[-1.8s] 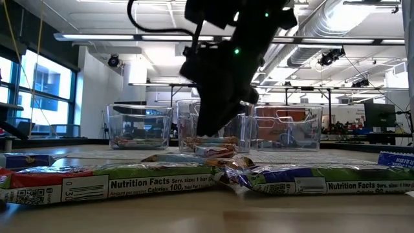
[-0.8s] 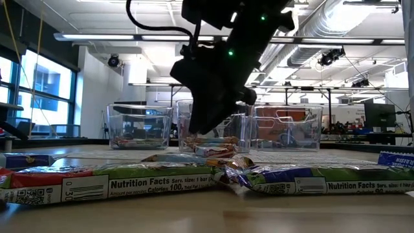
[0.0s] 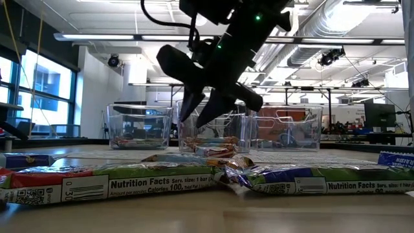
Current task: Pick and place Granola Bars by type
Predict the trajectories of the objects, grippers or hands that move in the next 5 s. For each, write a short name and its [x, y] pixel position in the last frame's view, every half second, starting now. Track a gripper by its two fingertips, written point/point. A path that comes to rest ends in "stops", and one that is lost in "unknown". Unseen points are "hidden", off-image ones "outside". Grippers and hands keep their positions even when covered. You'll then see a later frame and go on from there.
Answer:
red and light blue granola bar: [215, 151] [215, 151] [215, 151] [211, 151] [201, 151] [197, 151] [189, 150] [172, 133] [144, 71] [154, 84] [146, 104]
robot's right gripper: [182, 120]/[194, 124] [185, 122]/[199, 127] [188, 136]/[215, 141] [193, 156]/[220, 157] [180, 154]/[205, 154] [178, 154]/[202, 153] [184, 154]/[204, 153] [153, 139]/[161, 140] [143, 68]/[149, 68] [147, 82]/[152, 83] [138, 104]/[145, 106]

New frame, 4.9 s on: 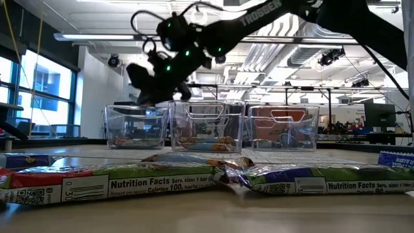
red and light blue granola bar: [146, 102] [143, 113] [143, 113] [143, 113] [142, 119] [140, 134] [140, 138] stops
robot's left gripper: outside outside outside outside outside outside outside outside outside [72, 28]/[70, 8] [16, 77]/[1, 40]
robot's right gripper: [139, 100]/[145, 102] [137, 111]/[143, 112] [136, 112]/[141, 113] [136, 111]/[142, 112] [137, 111]/[143, 112] [138, 111]/[148, 112] [119, 64]/[128, 69] [167, 5]/[170, 10] [214, 12]/[214, 19] [237, 60]/[236, 63] [231, 47]/[231, 55]

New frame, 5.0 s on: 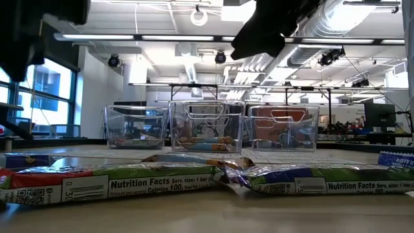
dark blue granola bar: [10, 161] [10, 161] [11, 162] [11, 162] [14, 160] [51, 157] [71, 154] [85, 155] [87, 155] [87, 155] [111, 141]
robot's left gripper: [16, 77]/[1, 40] outside outside outside outside [62, 166]/[62, 170] [79, 161]/[81, 167] [127, 133]/[136, 130] [127, 135]/[132, 138] [118, 159]/[122, 169] [129, 154]/[133, 157]
robot's right gripper: [231, 47]/[231, 55] [240, 50]/[237, 62] [236, 38]/[232, 50] [236, 38]/[232, 50] [236, 39]/[232, 50] [236, 38]/[232, 50] [236, 38]/[231, 50] [240, 16]/[235, 31] [269, 5]/[259, 22] [273, 2]/[262, 18] [283, 2]/[271, 22]

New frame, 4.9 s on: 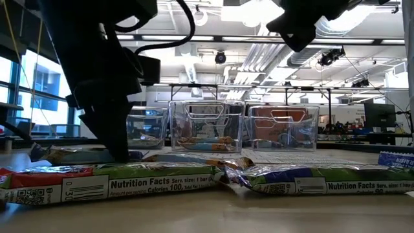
dark blue granola bar: [87, 155] [205, 83] [249, 81] [270, 99] [277, 124] [282, 142] stops
orange and light blue granola bar: [197, 161] [197, 161] [197, 161] [197, 161] [197, 161] [197, 161] [197, 161] [197, 161] [197, 161] [199, 157] [217, 161]
robot's left gripper: [123, 158]/[127, 162] [219, 82]/[223, 81] [261, 60]/[265, 57] [274, 93]/[277, 91] [271, 103]/[278, 101] [273, 44]/[279, 36] outside outside outside stops
robot's right gripper: [278, 6]/[268, 24] outside outside/[315, 11] outside/[315, 10] outside/[314, 9] outside/[315, 9] [296, 12]/[290, 23] [215, 94]/[217, 98] [168, 142]/[175, 141] [179, 156]/[185, 153] [196, 166]/[200, 159]

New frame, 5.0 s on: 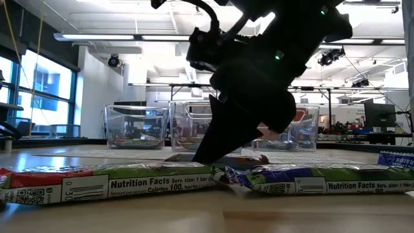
orange and light blue granola bar: [217, 161] [217, 153] [216, 121] [215, 101] [215, 105] [214, 109] [213, 115] [212, 125] [210, 135] stops
robot's left gripper: outside outside [187, 1]/outside [186, 3]/outside [186, 2]/outside [185, 3]/outside [185, 3]/outside [184, 3]/outside [185, 3]/outside [189, 2]/outside [134, 4]/outside
robot's right gripper: [196, 166]/[200, 159] [195, 165]/[197, 162] [197, 66]/[199, 66] [206, 114]/[208, 113] [208, 116]/[210, 115] [209, 115]/[211, 114] [207, 114]/[209, 113] [195, 106]/[198, 106] [189, 32]/[183, 40] [196, 20]/[191, 31] [203, 38]/[199, 43]

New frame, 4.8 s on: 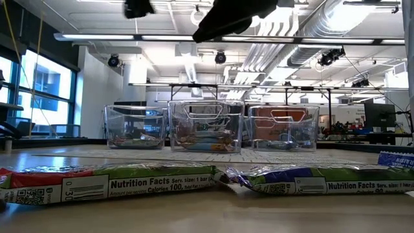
green and red granola bar: [109, 183] [109, 183] [109, 183] [109, 183] [109, 183] [110, 140] [125, 90] [145, 73] [139, 118] [136, 120] [136, 133]
robot's left gripper: [156, 11]/outside outside [73, 30]/[63, 5] [94, 133]/[81, 133] [97, 174]/[87, 189] [87, 193]/[81, 207] [110, 70]/[112, 72] [137, 66]/[142, 69] [139, 119]/[145, 120] [134, 121]/[140, 122] [134, 125]/[141, 127]
robot's right gripper: [200, 28]/[195, 37] [204, 43]/[201, 47] [211, 49]/[206, 52] [214, 51]/[208, 55] [236, 72]/[229, 74] [243, 70]/[234, 72] [250, 28]/[242, 37] [254, 27]/[245, 35] [256, 50]/[249, 55] [248, 52]/[243, 57] [246, 49]/[241, 55]

